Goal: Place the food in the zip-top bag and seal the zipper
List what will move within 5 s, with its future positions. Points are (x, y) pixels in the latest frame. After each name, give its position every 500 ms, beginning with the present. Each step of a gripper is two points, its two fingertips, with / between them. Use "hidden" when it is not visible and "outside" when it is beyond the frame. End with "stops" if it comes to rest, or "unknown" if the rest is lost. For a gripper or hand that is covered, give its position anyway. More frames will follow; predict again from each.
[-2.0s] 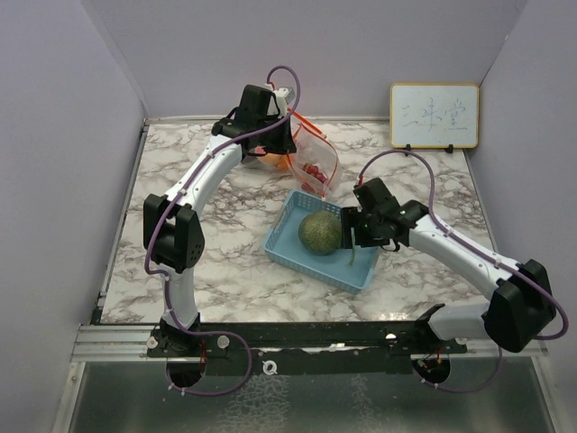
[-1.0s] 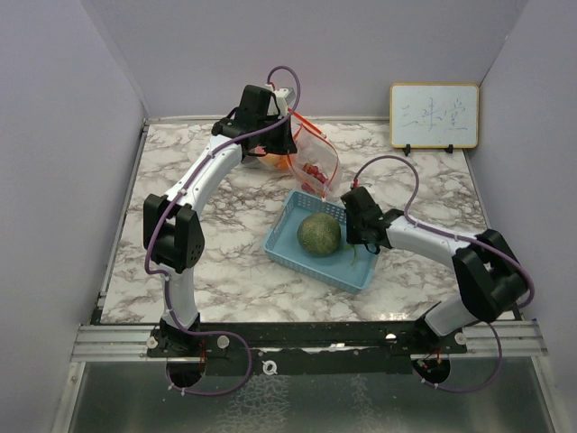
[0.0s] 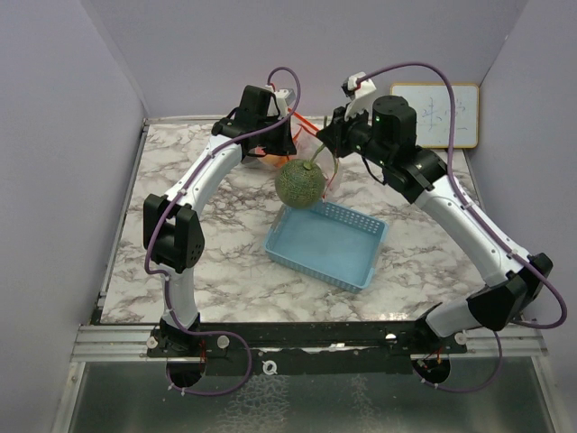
green melon with stem: (300, 182) (316, 155) (319, 156) (325, 155) (322, 162) (313, 173) (310, 177) (314, 176) (314, 172) (316, 169) (347, 146)
clear zip-top bag with orange zipper: (314, 160) (314, 160) (316, 159) (319, 159) (319, 160) (313, 164) (311, 164) (314, 164) (316, 158) (320, 155) (342, 135)
red grapes: hidden (313, 177) (313, 179) (314, 182) (313, 182) hidden hidden hidden hidden hidden (381, 158)
robot's left gripper: (297, 152)/(297, 152) (297, 152)/(297, 152) (298, 153)/(298, 153) (303, 149)/(303, 149) (308, 147)/(308, 147) (306, 146)/(306, 146) (307, 137)/(307, 137) (310, 128)/(310, 128) (312, 121)/(312, 121) (316, 119)/(316, 119) (306, 109)/(306, 109)
robot's right gripper: (320, 132)/(321, 131) (332, 104)/(334, 103) (339, 115)/(341, 115) (351, 107)/(353, 107) (310, 132)/(311, 131) (304, 141)/(305, 141) (308, 146)/(318, 144) (308, 130)/(338, 121) (346, 137)/(365, 135) (346, 156)/(351, 156) (350, 92)/(351, 92)

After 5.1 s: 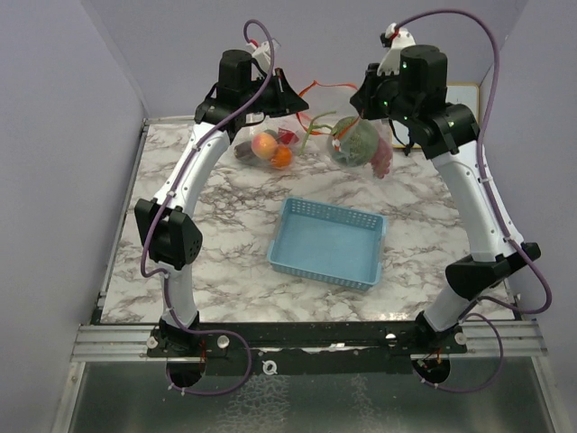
green melon with stem: (353, 142) (325, 165) (316, 178) (316, 178) (316, 177) (322, 176) (328, 177) (328, 178) (331, 179) (338, 180) (336, 173)
clear zip-top bag with orange zipper: (347, 131) (326, 147) (319, 164) (318, 164) (316, 164) (322, 166) (329, 168) (329, 168) (331, 168) (338, 169) (338, 169)
red grapes: (381, 158) (320, 180) (298, 185) (298, 185) (297, 184) (302, 185) (307, 187) (310, 188) (313, 189) (317, 190) (318, 187)
robot's left gripper: (307, 105)/(307, 105) (326, 136)/(326, 136) (320, 130)/(321, 130) (321, 131)/(321, 131) (322, 132)/(322, 132) (328, 135)/(328, 135) (327, 132)/(327, 132) (329, 130)/(329, 130) (328, 133)/(329, 132) (290, 124)/(302, 125) (309, 152)/(325, 171)
robot's right gripper: (352, 100)/(353, 100) (352, 157)/(363, 156) (349, 156)/(356, 154) (339, 170)/(347, 167) (337, 162)/(341, 161) (323, 153)/(327, 153) (336, 129)/(359, 123) (332, 186)/(347, 176) (334, 181)/(335, 181) (337, 147)/(338, 147) (322, 135)/(322, 135)

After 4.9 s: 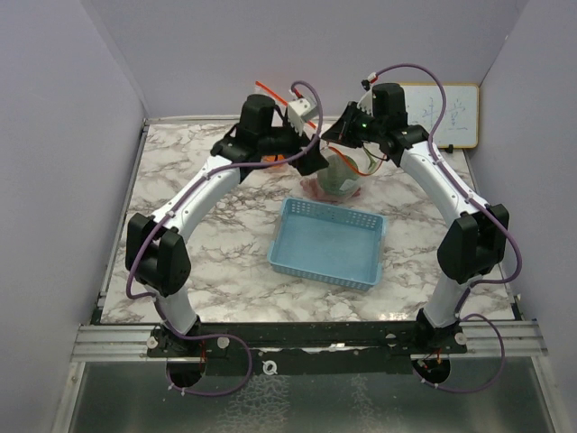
green melon with stem: (338, 174) (330, 168) (330, 169) (331, 170) (329, 170) (320, 175) (311, 184) (317, 185) stops
clear zip-top bag with orange zipper: (339, 170) (333, 165) (331, 166) (331, 166) (330, 163) (323, 166) (313, 174) stops
red grapes: (320, 188) (308, 183) (305, 185) (306, 185) (304, 186) (290, 187) (276, 187) (281, 189) stops
robot's left gripper: (311, 143)/(327, 162) (298, 148)/(316, 166) (315, 144)/(328, 158) (322, 151)/(322, 151) (317, 157)/(317, 157) (298, 147)/(298, 147) (302, 151)/(302, 151) (303, 149)/(303, 149) (304, 149)/(304, 149) (304, 149)/(304, 149) (294, 149)/(294, 149)
robot's right gripper: (322, 136)/(323, 137) (319, 133)/(319, 134) (316, 136)/(316, 136) (316, 136)/(316, 136) (330, 113)/(340, 114) (324, 129)/(329, 112) (307, 139)/(307, 124) (299, 145)/(299, 132) (298, 146)/(297, 136) (297, 143)/(297, 141) (307, 144)/(307, 142)

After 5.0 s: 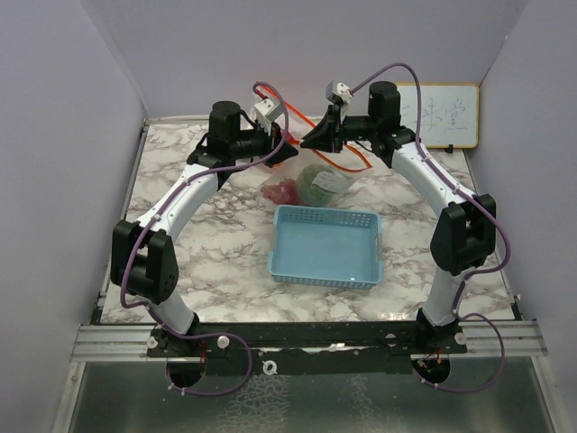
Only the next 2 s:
green melon with stem: (316, 184) (313, 171) (304, 168) (288, 171) (292, 189)
clear zip-top bag with orange zipper: (315, 174) (302, 167) (296, 162) (282, 167) (288, 192)
red grapes: (280, 191) (281, 183) (270, 182) (256, 182) (258, 192)
robot's left gripper: (298, 151)/(298, 151) (273, 140)/(273, 140) (262, 138)/(262, 138) (240, 120)/(265, 124) (240, 100)/(261, 101)
robot's right gripper: (302, 143)/(302, 141) (334, 146)/(335, 144) (349, 144)/(351, 142) (349, 122)/(371, 115) (361, 110)/(387, 112)

